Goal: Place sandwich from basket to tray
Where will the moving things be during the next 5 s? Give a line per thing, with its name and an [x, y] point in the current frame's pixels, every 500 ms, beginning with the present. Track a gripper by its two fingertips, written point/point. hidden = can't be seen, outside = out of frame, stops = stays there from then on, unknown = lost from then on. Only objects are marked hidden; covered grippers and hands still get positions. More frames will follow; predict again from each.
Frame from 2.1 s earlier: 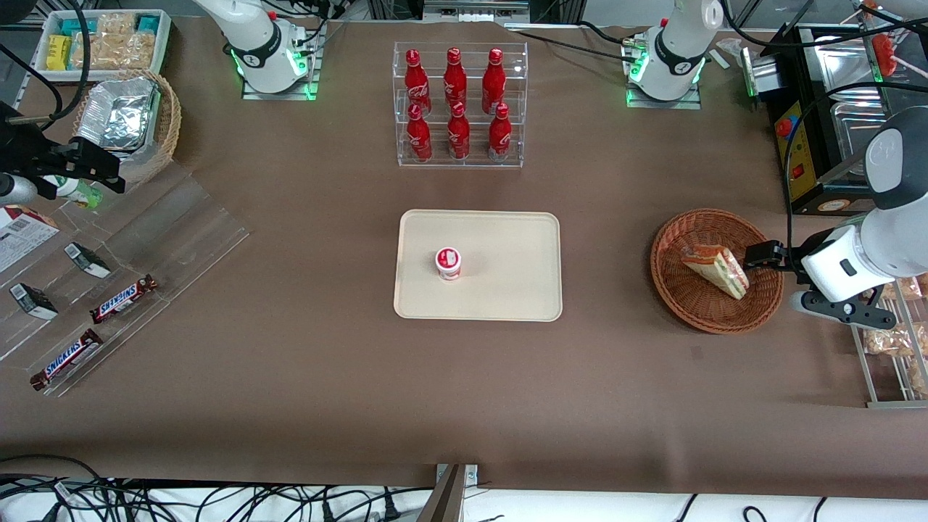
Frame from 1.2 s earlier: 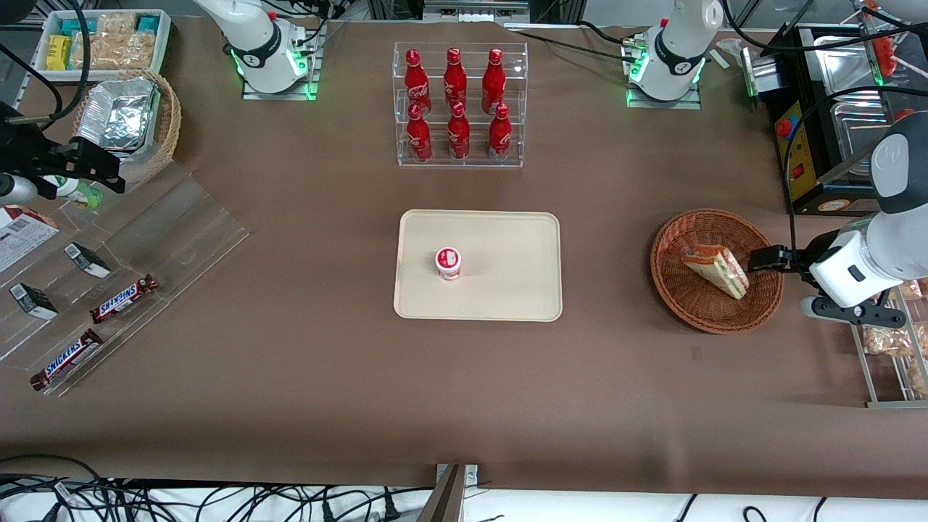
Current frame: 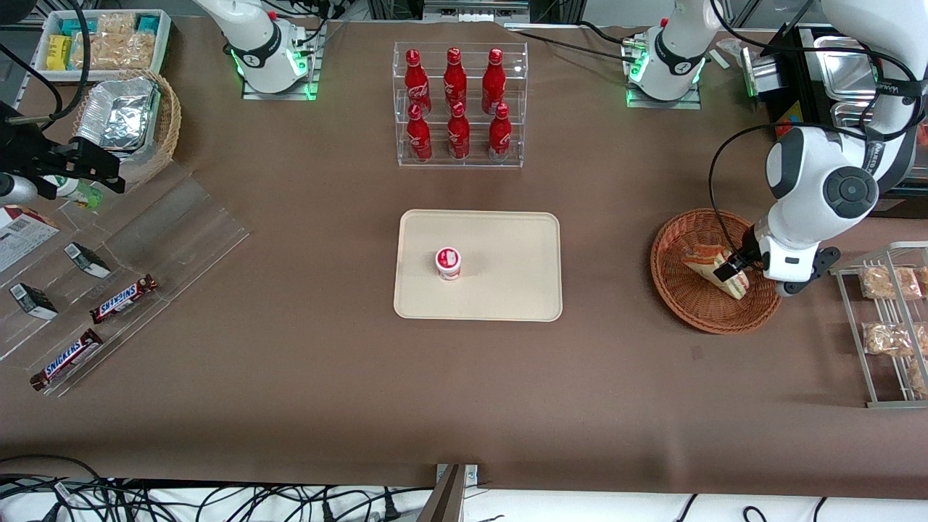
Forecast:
wrapped triangular sandwich: [716, 270] [716, 270] [716, 270] [716, 270] [716, 270] [715, 270] [713, 268] [696, 266] [620, 254] [554, 246] [535, 253]
gripper: [719, 274]/[749, 249] [720, 274]/[745, 246] [712, 275]/[734, 245] [706, 276]/[727, 246] [707, 278]/[729, 248] [707, 271]/[718, 256] [710, 268]/[721, 255] [693, 259]/[709, 248] [606, 234]/[625, 228] [539, 224]/[558, 222] [516, 236]/[534, 235]

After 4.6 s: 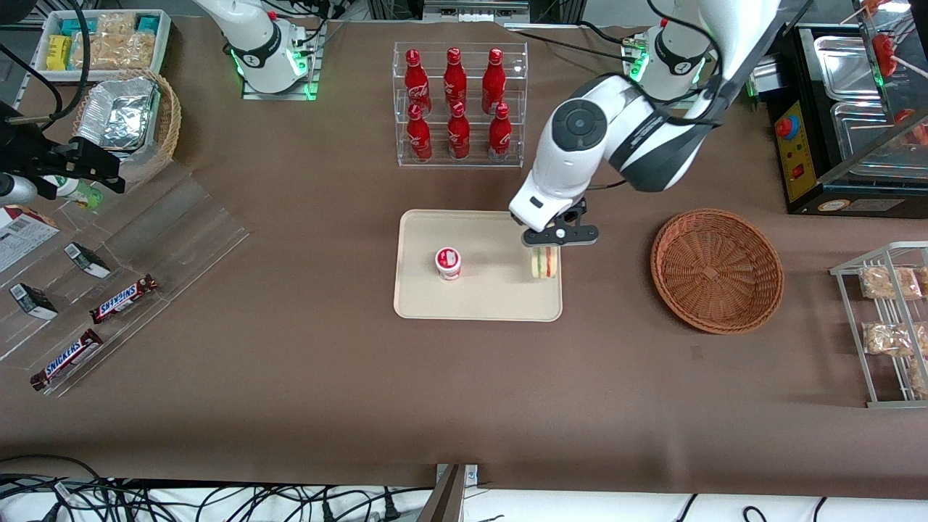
wrapped triangular sandwich: [545, 248] [532, 254] [523, 258] [520, 259] stops
gripper: [531, 227]/[549, 226] [516, 237]/[533, 236] [510, 243]/[527, 242] [508, 245]/[524, 244] [506, 245]/[523, 244] [507, 247]/[523, 246] [504, 247]/[524, 245] [497, 248]/[530, 245] [494, 252]/[534, 245] [513, 254]/[556, 238] [556, 272]/[600, 251]

